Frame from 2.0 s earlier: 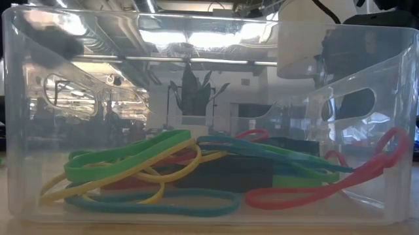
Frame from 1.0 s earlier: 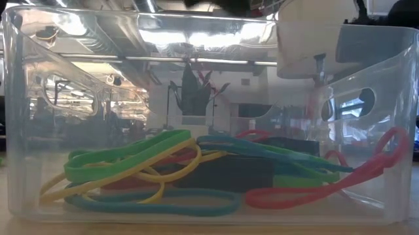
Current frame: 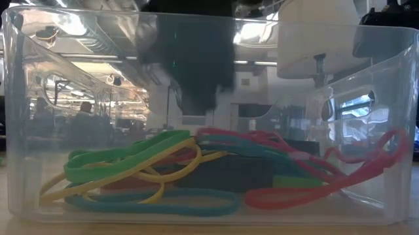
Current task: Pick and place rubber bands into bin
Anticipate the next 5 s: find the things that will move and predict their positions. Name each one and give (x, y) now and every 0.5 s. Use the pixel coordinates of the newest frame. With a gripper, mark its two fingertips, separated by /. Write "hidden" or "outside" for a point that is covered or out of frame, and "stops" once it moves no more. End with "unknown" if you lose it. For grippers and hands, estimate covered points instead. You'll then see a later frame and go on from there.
wide black rubber band: hidden hidden hidden hidden hidden hidden hidden hidden (251, 57) (245, 82) (247, 98)
robot's left gripper: (212, 114)/(226, 101) (242, 38)/(258, 18) (244, 48)/(244, 48) (177, 53)/(177, 53) (117, 73)/(117, 73) (96, 78)/(96, 78) (91, 75)/(91, 75) stops
robot's right gripper: (398, 128)/(398, 128) outside (408, 109)/(408, 109) (321, 80)/(321, 80) (234, 92)/(235, 92) (204, 130)/(216, 131) (209, 157)/(220, 155) (218, 132)/(218, 132) (241, 47)/(241, 48) (231, 54)/(232, 56) (238, 64)/(247, 80)

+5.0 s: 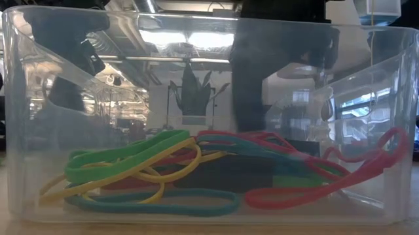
wide black rubber band: (247, 98) (219, 116) (209, 114) (211, 117) stops
red rubber band: hidden hidden hidden hidden hidden hidden hidden hidden hidden (224, 44) (185, 72)
robot's left gripper: (93, 75)/(92, 75) (92, 75)/(92, 75) (95, 72)/(95, 72) (105, 49)/(105, 49) (115, 64)/(115, 64) (116, 65)/(116, 65) (114, 61)/(114, 61) (105, 64)/(105, 64) (118, 76)/(118, 76) (125, 81)/(125, 81) (118, 86)/(118, 86)
robot's right gripper: (238, 64)/(247, 80) (219, 46)/(235, 73) (255, 50)/(255, 51) (343, 42)/(343, 42) outside outside outside outside outside outside (170, 23)/(170, 24)

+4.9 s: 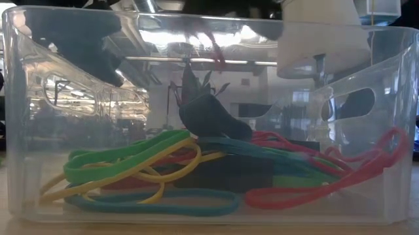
red rubber band: (196, 62) (139, 112) (139, 114) (155, 112) (153, 116) (139, 126) (143, 131) (141, 129) (133, 135) (123, 148) (114, 161)
robot's left gripper: (122, 83)/(121, 83) (99, 94)/(99, 94) (95, 93)/(94, 93) stops
robot's right gripper: (188, 23)/(188, 23) (132, 79)/(132, 79) (130, 77)/(140, 89) (168, 92)/(177, 103) (158, 29)/(163, 40) (157, 41)/(159, 45) (161, 11)/(171, 47) (165, 45)/(171, 63) (164, 36)/(173, 69) (159, 43)/(168, 70) (172, 63)/(179, 77)

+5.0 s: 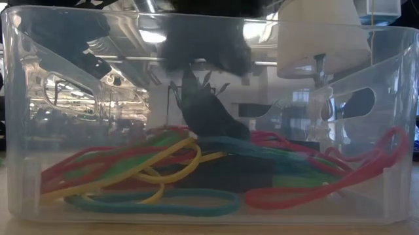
robot's left gripper: (96, 93)/(96, 93) (98, 90)/(98, 90) (99, 89)/(99, 89) (108, 88)/(108, 88) (126, 90)/(126, 90) (129, 92)/(129, 92) (136, 86)/(136, 86) (137, 85)/(137, 84) (131, 82)/(131, 82) (117, 78)/(117, 77) (115, 78)/(115, 78)
robot's right gripper: (172, 63)/(179, 77) (202, 39)/(202, 40) (252, 62)/(252, 62) (290, 90)/(290, 91) (329, 136)/(331, 136) (319, 146)/(330, 145) (305, 157)/(314, 157) (302, 156)/(302, 157) (293, 116)/(293, 116) (250, 18)/(250, 18) outside

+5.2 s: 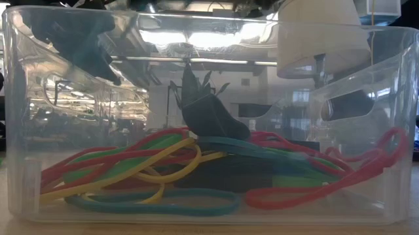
blue rubber band: hidden (151, 124) (145, 131) stops
robot's left gripper: (115, 78)/(115, 78) (115, 78)/(115, 78) (113, 77)/(113, 77) (109, 65)/(109, 65) (78, 72)/(78, 72) (16, 109)/(12, 108) outside outside (18, 31)/(18, 31) outside (248, 67)/(248, 66)
robot's right gripper: outside (148, 98)/(157, 102) (156, 62)/(193, 80) outside/(287, 2) outside outside outside outside outside outside outside

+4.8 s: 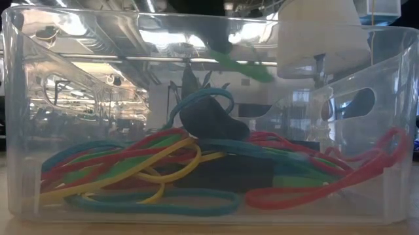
green rubber band: (240, 61) (305, 99) (296, 166) stops
robot's left gripper: (220, 48)/(221, 48) (282, 79)/(283, 78) (284, 79)/(295, 59) outside outside (92, 14)/(92, 14) (102, 42)/(102, 42) (117, 47)/(116, 47) (133, 58)/(133, 58) (136, 57)/(136, 57) (117, 62)/(117, 62)

